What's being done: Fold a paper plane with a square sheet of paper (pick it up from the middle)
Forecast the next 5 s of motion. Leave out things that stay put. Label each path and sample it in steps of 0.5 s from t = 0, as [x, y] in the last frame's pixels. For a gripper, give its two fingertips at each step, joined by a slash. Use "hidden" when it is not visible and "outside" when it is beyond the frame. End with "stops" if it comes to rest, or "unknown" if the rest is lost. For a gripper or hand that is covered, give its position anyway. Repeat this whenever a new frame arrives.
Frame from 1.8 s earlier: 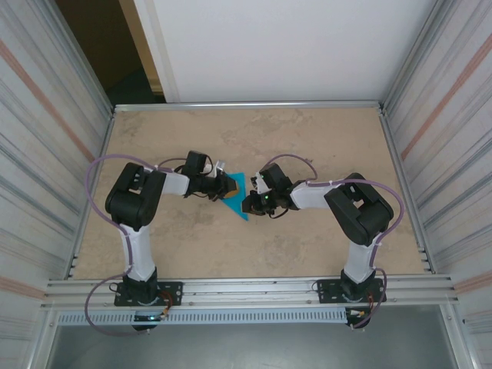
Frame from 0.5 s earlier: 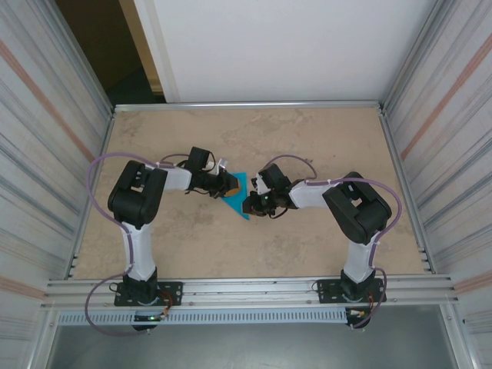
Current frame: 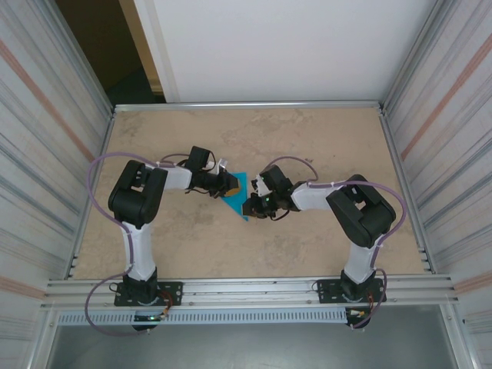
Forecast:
robot's left gripper: [239, 191]/[241, 189] [239, 191]/[241, 189] [239, 191]/[241, 188] [238, 191]/[241, 189] [238, 191]/[241, 188] [238, 191]/[241, 188] [238, 190]/[241, 188] [237, 181]/[239, 179] [242, 198]/[244, 197] stops

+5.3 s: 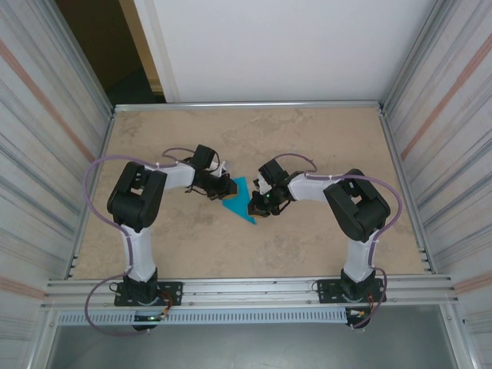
robot's left gripper: [235, 194]/[237, 194] [223, 179]/[225, 178] [217, 169]/[219, 168] [233, 190]/[234, 189] [232, 191]/[233, 190] [232, 191]/[232, 190] [234, 184]/[234, 184] [234, 192]/[235, 192] [234, 192]/[234, 192] [234, 192]/[234, 192] [234, 187]/[238, 185]
robot's right gripper: [250, 215]/[250, 215] [250, 215]/[250, 215] [250, 215]/[250, 215] [250, 215]/[250, 215] [249, 211]/[251, 212] [239, 199]/[240, 199] [239, 202]/[239, 202] [239, 202]/[239, 202] [250, 215]/[251, 215] [258, 224]/[259, 224] [254, 202]/[260, 204]

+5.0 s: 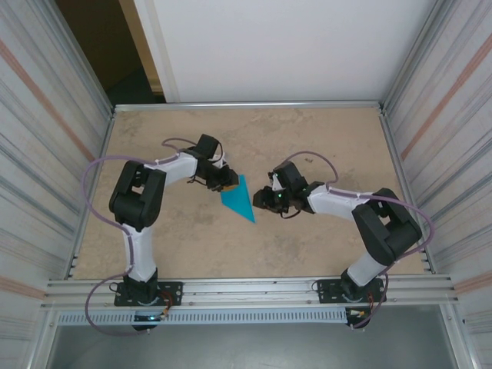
blue folded paper: [235, 195] [235, 195] [235, 195] [234, 180] [226, 158] [226, 154] [227, 152] [229, 153] [222, 153] [217, 157] [219, 167]
robot's left gripper: [234, 187]/[238, 185] [203, 182]/[212, 174] [196, 188]/[208, 177] [199, 179]/[208, 169] [222, 172]/[228, 170] [230, 169]/[233, 168] [232, 166]/[233, 166] [232, 169]/[233, 169] [231, 164]/[233, 164] [212, 173]/[214, 173] [215, 181]/[218, 184]
robot's right gripper: [254, 203]/[260, 205] [243, 186]/[251, 188] [241, 190]/[244, 191] [242, 176]/[242, 176] [238, 153]/[238, 153] [235, 149]/[236, 149] [235, 148]/[235, 149] [249, 146]/[254, 151] [274, 150]/[286, 156] [290, 159]/[303, 166] [294, 158]/[306, 166]

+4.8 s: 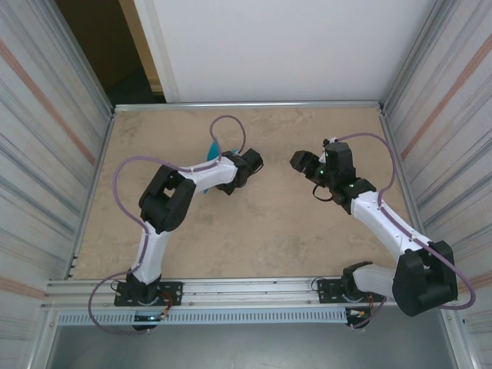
blue folded paper: [218, 164] [222, 171] hidden [229, 179] [234, 182] [246, 191] [248, 192] [247, 191] [247, 190] stops
robot's left gripper: [214, 179]/[215, 180] [222, 186]/[228, 191] [233, 194]/[245, 198] [208, 185]/[221, 181] [210, 182]/[221, 177] [228, 197]/[236, 189] [233, 200]/[236, 196] [234, 199]/[236, 196] [240, 189]/[242, 188] [237, 195]/[239, 194] [235, 194]/[237, 192]
robot's right gripper: [294, 158]/[307, 166] [294, 159]/[306, 167] [294, 163]/[307, 172] [279, 166]/[293, 175] [265, 172]/[279, 181] [252, 186]/[263, 196] [251, 197]/[257, 203] [247, 198]/[250, 202] [248, 198]/[251, 201] [255, 189]/[264, 197] [257, 198]/[264, 204]

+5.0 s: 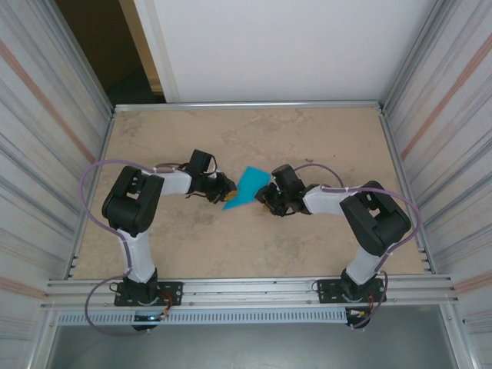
blue folded paper: [248, 187] [248, 187] [247, 186] [246, 184] [256, 179] [257, 181] [258, 182] [259, 183] [260, 187] stops
robot's left gripper: [235, 194]/[237, 192] [235, 194]/[237, 192] [235, 194]/[237, 192] [230, 192]/[236, 187] [240, 190]/[249, 191] [250, 188]/[259, 198] [249, 191]/[257, 202] [252, 192]/[256, 199] [251, 197]/[251, 197] [254, 199]/[254, 199] [256, 198]/[256, 198]
robot's right gripper: [257, 198]/[264, 204] [253, 194]/[257, 199] [250, 191]/[253, 195] [258, 188]/[258, 188] [266, 185]/[266, 185] [268, 184]/[268, 184] [268, 184]/[268, 184] [268, 184]/[268, 184] [269, 180]/[275, 192] [283, 178]/[292, 191] [283, 185]/[294, 196]

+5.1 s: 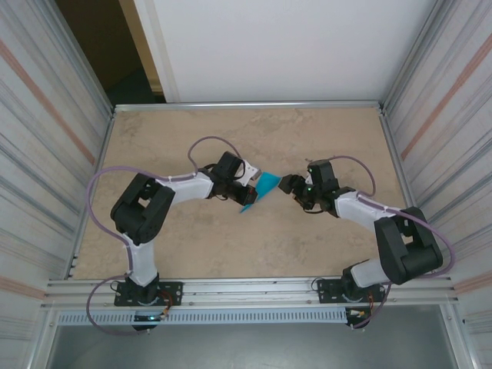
robot's left gripper: [256, 199]/[257, 199] [258, 201]/[258, 201] [258, 198]/[258, 198] [258, 199]/[258, 199] [257, 201]/[257, 201] [257, 202]/[257, 201] [252, 202]/[255, 201] [249, 205]/[254, 204] [248, 207]/[253, 206] stops
robot's right gripper: [280, 186]/[292, 195] [270, 186]/[283, 194] [265, 185]/[277, 191] [263, 187]/[276, 194] stops

